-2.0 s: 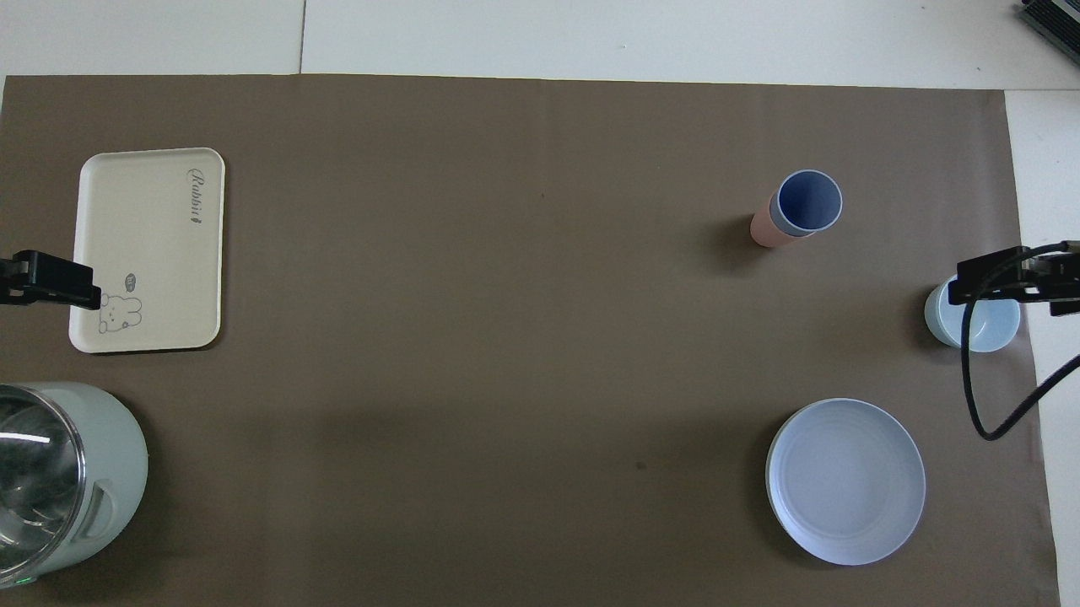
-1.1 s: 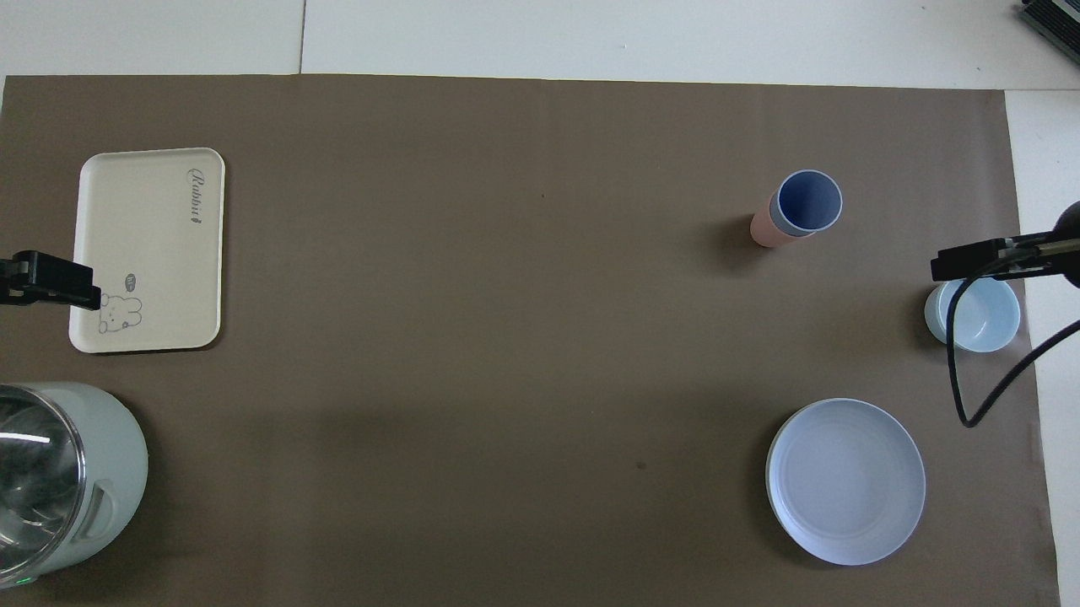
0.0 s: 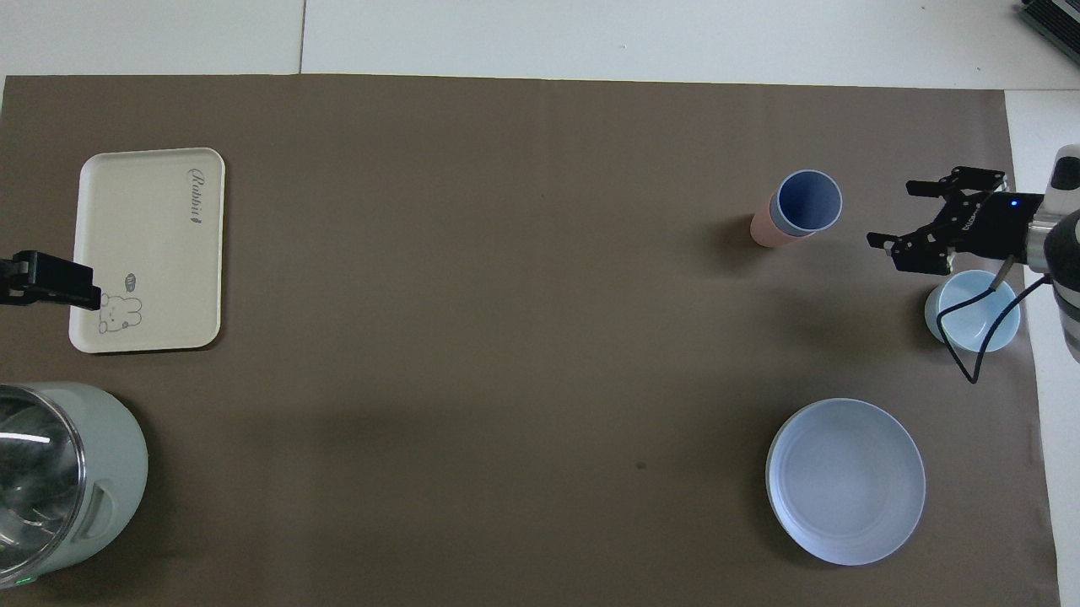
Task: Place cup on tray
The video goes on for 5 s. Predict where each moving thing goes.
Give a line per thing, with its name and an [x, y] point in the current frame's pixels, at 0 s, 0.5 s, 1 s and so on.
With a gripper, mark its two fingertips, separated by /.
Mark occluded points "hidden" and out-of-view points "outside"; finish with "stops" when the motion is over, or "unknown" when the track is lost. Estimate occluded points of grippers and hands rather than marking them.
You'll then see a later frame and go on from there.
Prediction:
blue cup: [796, 207] [796, 207] [796, 207] [796, 207] [796, 206] [793, 197] [762, 163] [672, 173] [623, 206] stops
pink cup: [786, 214] [786, 214] [786, 214] [786, 214] [785, 214] [783, 206] [757, 178] [675, 187] hidden hidden hidden
robot's left gripper: [88, 298]/outside [88, 298]/outside [88, 298]/outside [88, 298]/outside [90, 298]/outside [97, 297]/outside [149, 262]/[69, 275] [309, 177]/[257, 212] [498, 150]/[454, 184] [568, 179]/[531, 201] [594, 208]/[575, 217]
robot's right gripper: [909, 188]/[872, 236] [859, 194]/[829, 241] [822, 201]/[794, 246] [805, 192]/[775, 237] [797, 192]/[768, 235] [790, 186]/[762, 224] [765, 157]/[731, 199] [693, 179]/[653, 220] [663, 200]/[623, 249] [664, 206]/[627, 259] [667, 203]/[630, 257]

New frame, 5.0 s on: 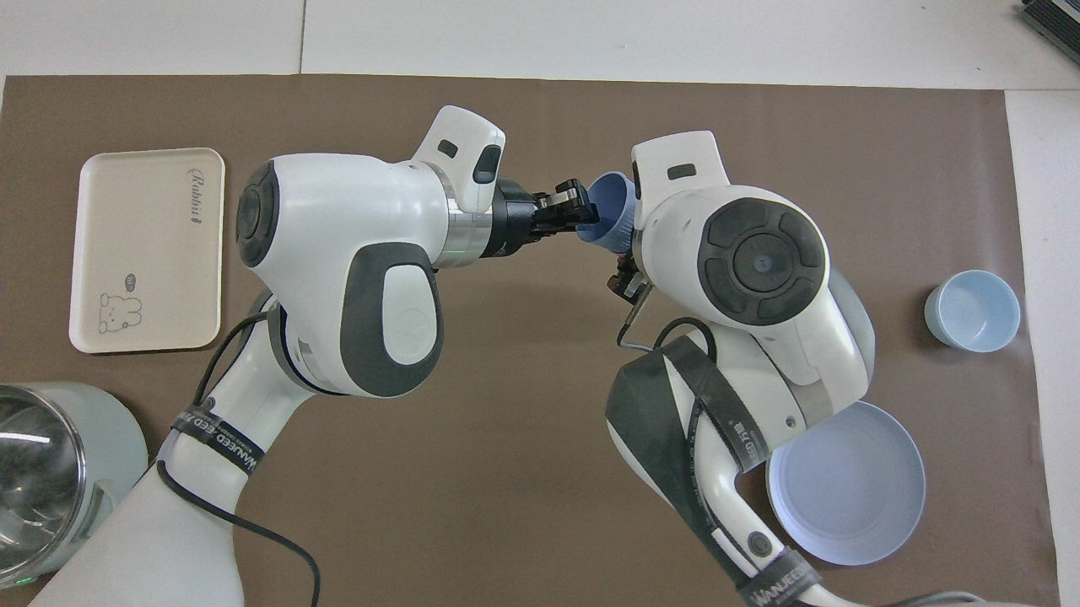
blue cup: [621, 214] [608, 205] [569, 188] [417, 157] [204, 151] [93, 197] [95, 236] stops
pink cup: hidden hidden [645, 229] [645, 205] [676, 168] [750, 156] [807, 173] [813, 193] [808, 202] stops
robot's left gripper: [594, 208]/[575, 217] [587, 215]/[583, 216] [561, 199]/[557, 201] [370, 139]/[367, 141] [147, 135]/[143, 137] outside [52, 237]/[49, 238] [56, 230]/[43, 234] [49, 221]/outside [75, 240]/outside [38, 247]/outside
robot's right gripper: [667, 203]/[630, 257] [671, 204]/[634, 257] [665, 203]/[627, 257] [668, 192]/[627, 244] [699, 145]/[651, 186] [771, 127]/[729, 166] [822, 148]/[785, 183] [825, 173]/[792, 208] [825, 179]/[788, 220] [841, 163]/[799, 203] [829, 162]/[777, 199]

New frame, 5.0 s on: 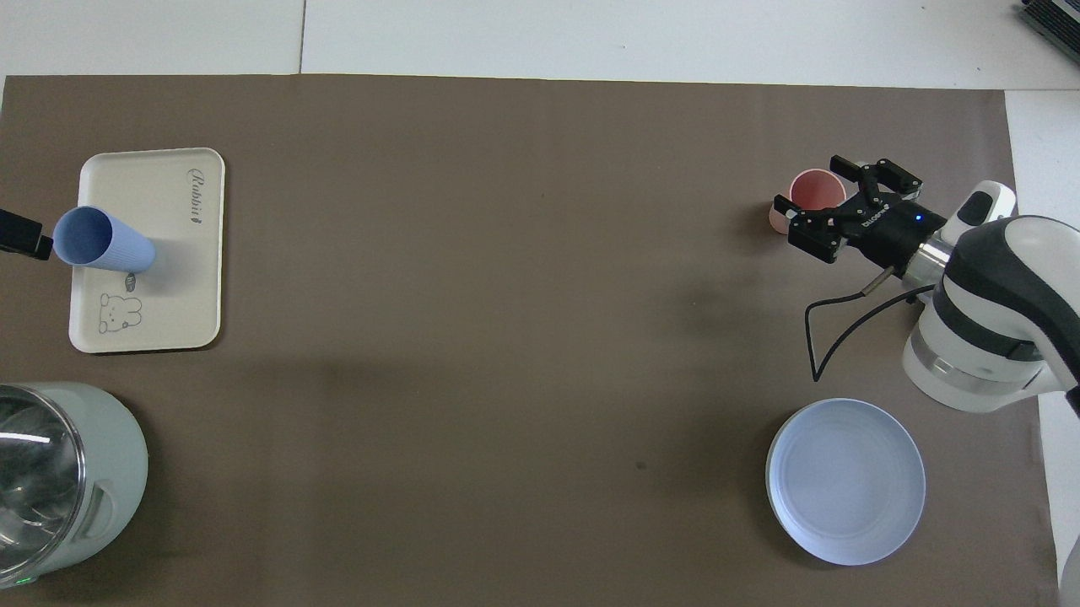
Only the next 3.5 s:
robot's left gripper: [38, 247]/outside [117, 229]/[20, 224] [144, 222]/[54, 222] [147, 247]/[52, 244] [124, 253]/[24, 250] [115, 280]/[14, 278] [117, 273]/[20, 275] [113, 268]/[16, 270]
robot's right gripper: [829, 162]/[777, 199] [856, 164]/[805, 213] [923, 202]/[859, 246] [1039, 264]/[949, 274] outside/[1013, 291] outside/[995, 295] [1076, 299]/[979, 294] [1075, 300]/[978, 295]

